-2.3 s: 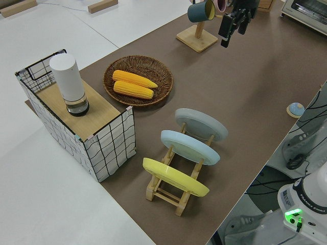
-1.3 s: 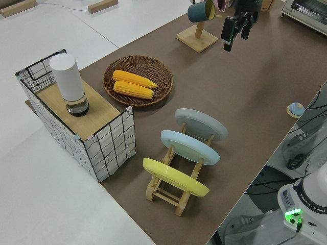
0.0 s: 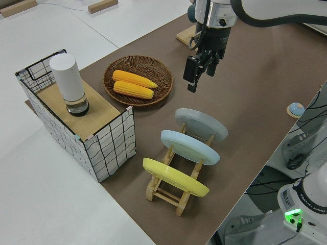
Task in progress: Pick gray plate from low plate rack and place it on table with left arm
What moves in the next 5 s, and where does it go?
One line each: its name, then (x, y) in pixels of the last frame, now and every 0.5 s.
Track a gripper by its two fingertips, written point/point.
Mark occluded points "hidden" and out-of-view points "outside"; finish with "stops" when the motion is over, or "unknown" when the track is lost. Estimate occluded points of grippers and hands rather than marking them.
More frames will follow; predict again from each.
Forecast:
gray plate: (201, 125) (201, 125) (201, 125) (201, 125) (202, 124) (202, 124) (204, 120) (206, 108) (216, 96) (229, 84) (242, 72)
robot's left gripper: (209, 76)/(192, 91) (203, 99)/(187, 115) (204, 106)/(189, 121) (203, 112)/(188, 127) (202, 114)/(189, 128) (197, 121)/(193, 125) (195, 122)/(195, 122) (196, 111)/(195, 112) (210, 85)/(209, 85) (224, 69)/(224, 70) (234, 69)/(233, 70)

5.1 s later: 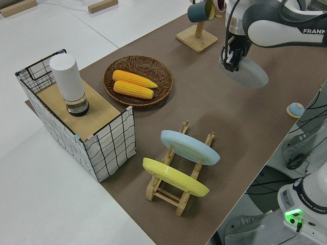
gray plate: (244, 70) (245, 73) (240, 82) (235, 92) (233, 95) (232, 99) (231, 102) stops
robot's left gripper: (235, 70)/(234, 71) (238, 72)/(237, 73) (231, 84)/(230, 85) (228, 93)/(227, 94) (226, 98)/(225, 99) (226, 97)/(221, 102) (230, 91)/(214, 107) (227, 90)/(211, 106) (227, 81)/(212, 97) (231, 64)/(215, 79) (233, 48)/(217, 61)

